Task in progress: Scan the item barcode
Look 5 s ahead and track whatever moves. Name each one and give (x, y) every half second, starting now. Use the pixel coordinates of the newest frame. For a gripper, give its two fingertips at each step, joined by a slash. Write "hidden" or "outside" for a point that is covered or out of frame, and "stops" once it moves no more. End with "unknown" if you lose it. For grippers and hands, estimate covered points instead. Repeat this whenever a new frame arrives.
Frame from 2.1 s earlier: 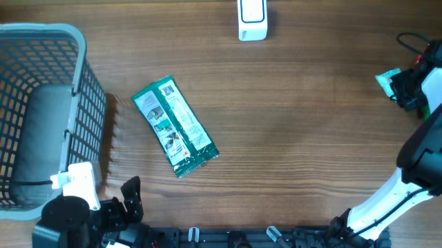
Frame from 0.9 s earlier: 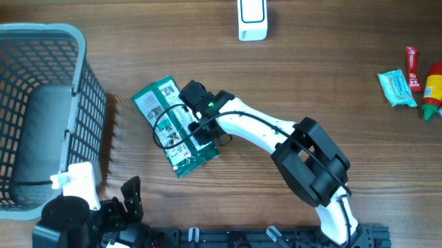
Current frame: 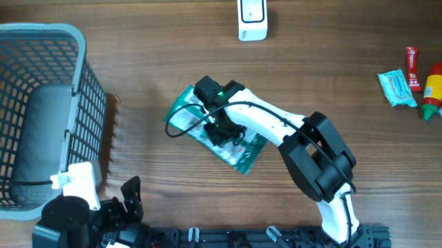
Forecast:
green and white plastic pouch: (218, 130) (239, 123) (237, 123) (242, 129) (241, 130) (234, 123) (230, 108) (232, 95) hidden (282, 6) (326, 8)
robot's right gripper: (221, 142)/(226, 140) (215, 114)/(220, 111) (207, 102)/(207, 102) (226, 157)/(226, 156) (248, 116)/(276, 126) (250, 130)/(251, 130) (242, 116)/(242, 116) (258, 67)/(258, 67) outside outside outside

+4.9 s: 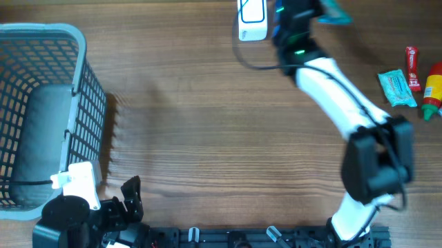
robot's left gripper: (94, 184)/(138, 178) (94, 184)/(138, 178) (94, 184)/(138, 178) (94, 184)/(138, 178) (94, 184)/(138, 178) (94, 184)/(138, 178) (94, 184)/(138, 178) (95, 162)/(138, 163) (124, 124)/(161, 129) (123, 131)/(159, 132) (123, 131)/(159, 132)
robot's right gripper: outside outside outside outside (358, 54)/(405, 65) (332, 116)/(367, 117) (321, 125)/(353, 127) stops

